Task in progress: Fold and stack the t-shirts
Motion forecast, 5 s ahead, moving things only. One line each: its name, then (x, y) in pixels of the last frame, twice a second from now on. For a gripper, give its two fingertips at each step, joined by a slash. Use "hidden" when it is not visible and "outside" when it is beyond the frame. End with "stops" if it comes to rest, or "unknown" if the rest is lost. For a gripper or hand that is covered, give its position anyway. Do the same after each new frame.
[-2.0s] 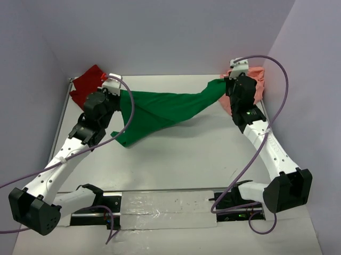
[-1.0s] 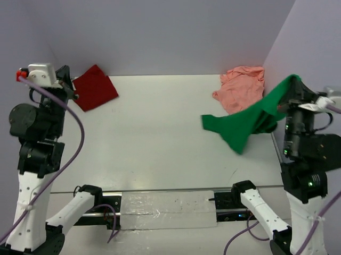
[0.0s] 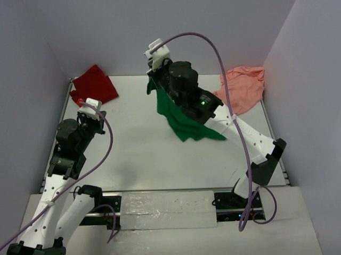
green t-shirt: (184, 113) (148, 96) (164, 123) (167, 123) (168, 123) (169, 123) (169, 123) (169, 123) (170, 122) (176, 117) (183, 113)
robot's left gripper: (106, 111)/(106, 111) (106, 112)/(110, 113) (129, 121)/(138, 134) (166, 151)/(169, 167) (172, 146)/(179, 160) (174, 146)/(178, 152) (166, 151)/(172, 165) (167, 152)/(173, 164) (174, 158)/(174, 158) (162, 132)/(162, 132) (130, 95)/(130, 95)
robot's right gripper: (154, 63)/(154, 63) (198, 38)/(198, 38) (188, 64)/(188, 64) (196, 68)/(196, 68) (200, 67)/(200, 67) (202, 66)/(202, 66) (203, 66)/(203, 66) (204, 66)/(204, 66) (207, 65)/(207, 65) (224, 63)/(224, 63) (256, 61)/(256, 61)

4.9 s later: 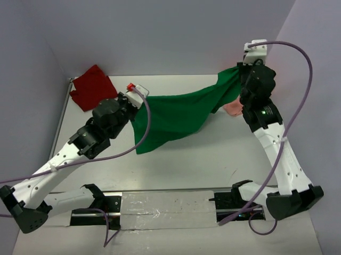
green t-shirt: (181, 112) (189, 115) (186, 134) (176, 135) (170, 124) (168, 118) (168, 115) (168, 112) (168, 111) (167, 114) (167, 116)
robot's left gripper: (136, 97)/(136, 97) (87, 87)/(87, 87) (74, 91)/(74, 91) (115, 87)/(115, 87) (118, 91)/(118, 91) (121, 91)/(121, 91) (120, 81)/(120, 81) (120, 73)/(120, 73) (118, 75)/(118, 75) (118, 82)/(118, 82) (118, 86)/(118, 86)
robot's right gripper: (252, 61)/(252, 61) (293, 80)/(293, 80) (302, 90)/(302, 90) (235, 62)/(235, 62) (221, 73)/(221, 73) (217, 76)/(217, 76) (212, 66)/(212, 66) (210, 67)/(210, 67) (210, 63)/(210, 63) (209, 72)/(209, 72) (212, 76)/(212, 76)

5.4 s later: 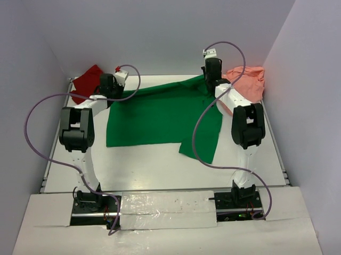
robot's left gripper: (120, 94)/(120, 94) (121, 104)/(121, 104) (120, 107)/(120, 107) (114, 105)/(125, 111) (113, 104)/(124, 108) (114, 108)/(123, 109) (118, 113)/(126, 113) (115, 112)/(123, 112) (115, 110)/(123, 109) (116, 111)/(123, 111) (118, 111)/(121, 110)
robot's right gripper: (213, 75)/(213, 75) (214, 78)/(214, 78) (212, 80)/(212, 80) (212, 83)/(212, 83) (212, 84)/(212, 84) (212, 84)/(212, 84) stops

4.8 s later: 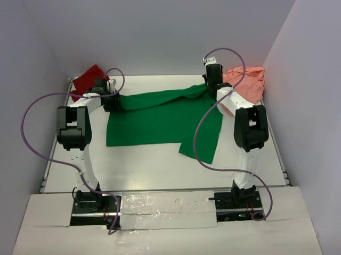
robot's left gripper: (116, 111)/(122, 110) (119, 109)/(120, 109) (119, 109)/(119, 109) (115, 106)/(115, 106) (112, 110)/(112, 110) (109, 115)/(109, 115) (103, 116)/(113, 116) (97, 105)/(110, 105) (99, 110)/(112, 109) (105, 110)/(117, 110) (105, 115)/(117, 116)
robot's right gripper: (215, 85)/(215, 85) (215, 85)/(215, 85) (215, 85)/(215, 85) (215, 87)/(215, 87) (215, 87)/(215, 87) (214, 88)/(214, 88) (214, 88)/(214, 88) (215, 96)/(215, 96) (215, 93)/(215, 93) (203, 79)/(203, 79) (210, 88)/(210, 88)

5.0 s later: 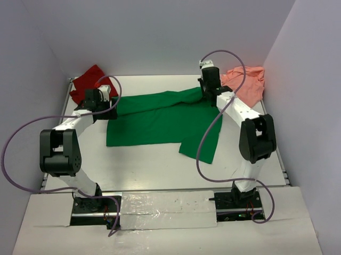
robot's left gripper: (105, 115)/(117, 116) (105, 117)/(117, 117) (104, 116)/(117, 117) (109, 112)/(121, 112) (108, 109)/(118, 109) (112, 109)/(119, 109) (116, 114)/(121, 113) (118, 113)/(118, 113) (117, 113)/(117, 113) (114, 116)/(114, 116) (113, 116)/(116, 116)
robot's right gripper: (209, 89)/(209, 89) (217, 94)/(217, 94) (209, 111)/(221, 108) (200, 107)/(211, 103) (195, 110)/(205, 106) (198, 109)/(209, 104) (200, 108)/(211, 104) (201, 111)/(212, 106) stops

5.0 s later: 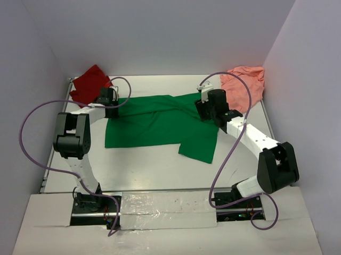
robot's left gripper: (113, 116)/(116, 116) (112, 115)/(115, 115) (113, 113)/(113, 113) (112, 113)/(112, 113) (110, 111)/(110, 111) (106, 113)/(114, 114) (104, 115)/(116, 116) stops
robot's right gripper: (201, 112)/(211, 108) (201, 113)/(211, 108) (202, 114)/(211, 109) (202, 114)/(211, 110) (201, 115)/(211, 110) (201, 116)/(210, 111) (199, 123)/(204, 120) (204, 119)/(209, 116) (208, 122)/(212, 119) (210, 121)/(210, 121) (210, 119)/(215, 117)

